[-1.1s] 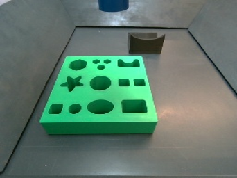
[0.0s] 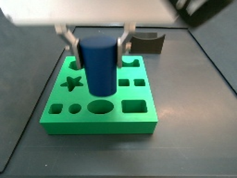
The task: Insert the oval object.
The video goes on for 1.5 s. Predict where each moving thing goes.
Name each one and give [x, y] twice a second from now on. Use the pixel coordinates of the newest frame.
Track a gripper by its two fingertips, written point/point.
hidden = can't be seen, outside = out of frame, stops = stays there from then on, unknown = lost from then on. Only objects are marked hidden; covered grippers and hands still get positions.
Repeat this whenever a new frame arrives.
blue oval peg: [100, 66] [101, 85] [100, 89] [94, 89]
robot gripper: [80, 68]/[119, 67] [83, 88]/[119, 89] [82, 92]/[117, 93] [76, 92]/[110, 95]

